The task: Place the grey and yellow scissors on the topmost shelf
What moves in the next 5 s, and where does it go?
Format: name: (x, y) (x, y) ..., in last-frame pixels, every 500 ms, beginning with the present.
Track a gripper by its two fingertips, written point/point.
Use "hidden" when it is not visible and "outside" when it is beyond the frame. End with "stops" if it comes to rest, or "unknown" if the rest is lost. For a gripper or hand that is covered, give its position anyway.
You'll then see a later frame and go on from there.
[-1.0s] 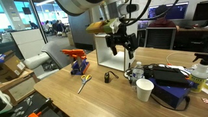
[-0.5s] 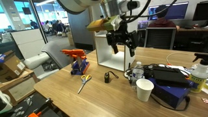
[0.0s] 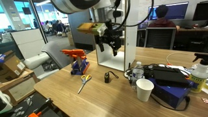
grey and yellow scissors: (84, 83) (84, 83) (84, 83) (84, 83) (84, 83) (84, 83) (84, 83) (84, 82) (85, 82) (85, 82) (85, 71)
gripper: (116, 55)/(103, 52) (98, 59)/(88, 54) (90, 69)/(82, 62) (93, 76)/(82, 72) (94, 86)/(82, 85) (94, 89)/(83, 88) (93, 85)/(81, 85) (89, 85)/(79, 85) (88, 86)/(84, 86) (86, 85)/(85, 85) (86, 78)/(85, 78)

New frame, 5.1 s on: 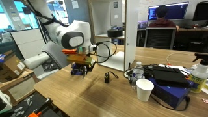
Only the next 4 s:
grey and yellow scissors: (84, 68) (85, 39) (86, 14) hidden hidden hidden hidden hidden hidden
gripper: (86, 74)/(85, 74) (89, 52)/(88, 51) (86, 15)/(85, 16) outside outside outside outside outside outside

